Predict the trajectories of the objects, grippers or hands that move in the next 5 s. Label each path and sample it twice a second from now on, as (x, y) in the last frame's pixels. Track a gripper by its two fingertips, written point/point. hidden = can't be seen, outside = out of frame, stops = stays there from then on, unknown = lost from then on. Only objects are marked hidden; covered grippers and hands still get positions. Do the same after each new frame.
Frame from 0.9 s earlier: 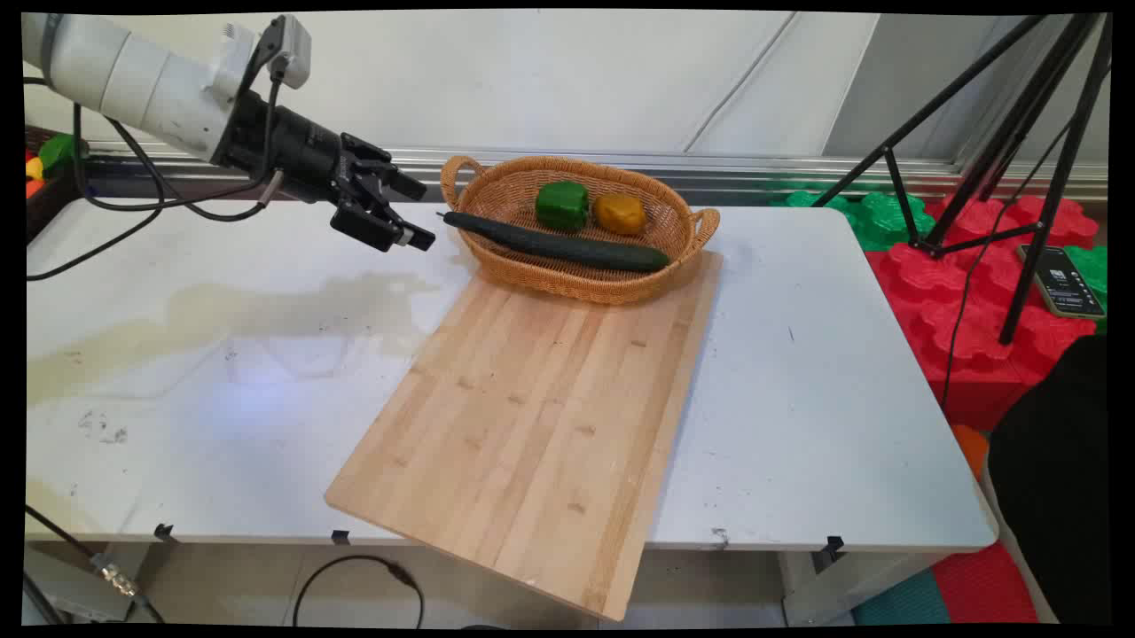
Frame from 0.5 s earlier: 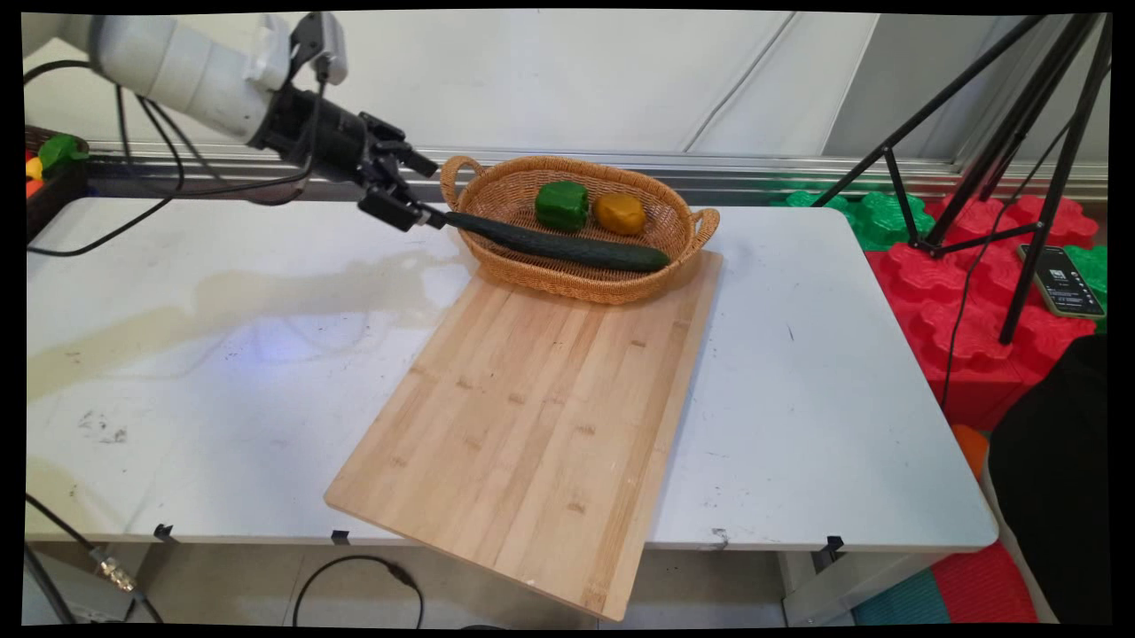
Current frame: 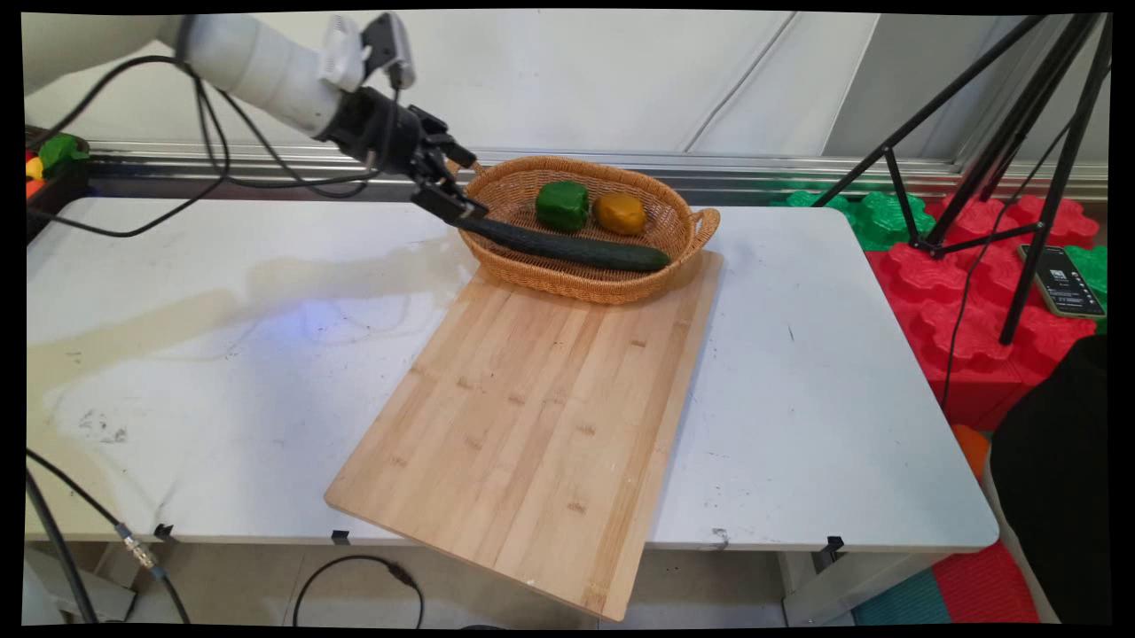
dark green cucumber: (560, 246) (560, 246) (560, 246) (560, 246) (561, 246) (563, 245) (565, 243) (564, 237) (556, 226) (540, 212) (516, 212)
black robot gripper: (484, 213)/(475, 161) (519, 229)/(510, 176) (531, 241)/(523, 189) (541, 253)/(534, 201) (552, 260)/(545, 212) (554, 255)/(549, 221) (556, 252)/(553, 226) (557, 246)/(554, 222) (551, 238)/(547, 213) (536, 225)/(532, 200) (514, 228)/(510, 200)

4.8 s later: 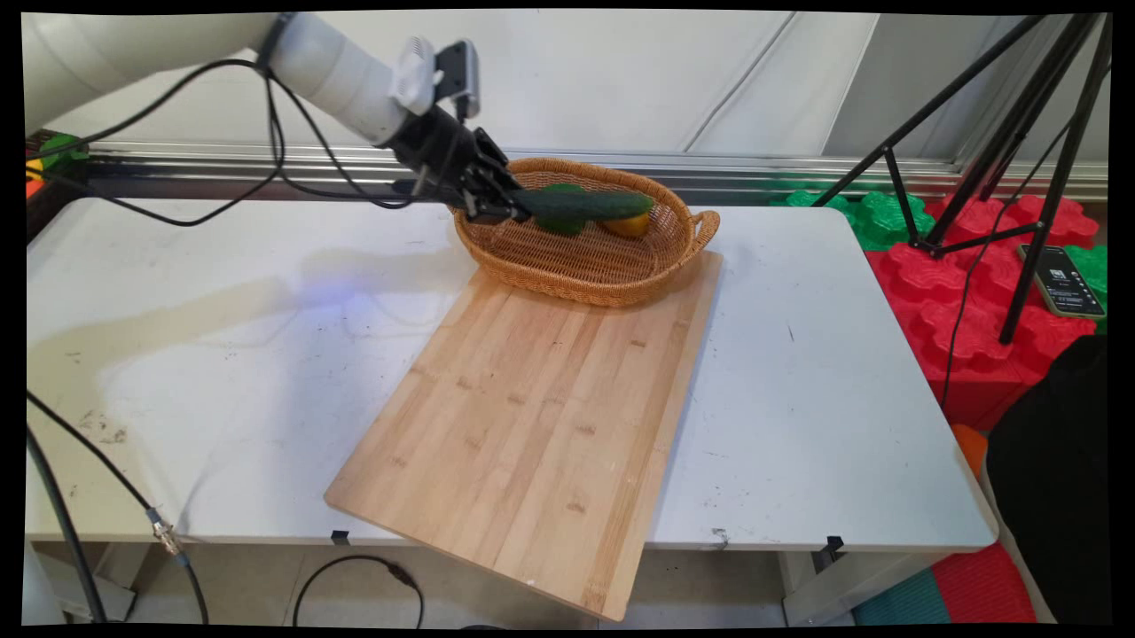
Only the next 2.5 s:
dark green cucumber: (527, 202) (501, 228) (475, 254) (466, 313) (473, 371) (482, 409)
black robot gripper: (525, 216)/(520, 190) (497, 244)/(495, 216) (470, 273)/(470, 243) (458, 333)/(460, 302) (464, 388)/(468, 358) (474, 425)/(477, 395)

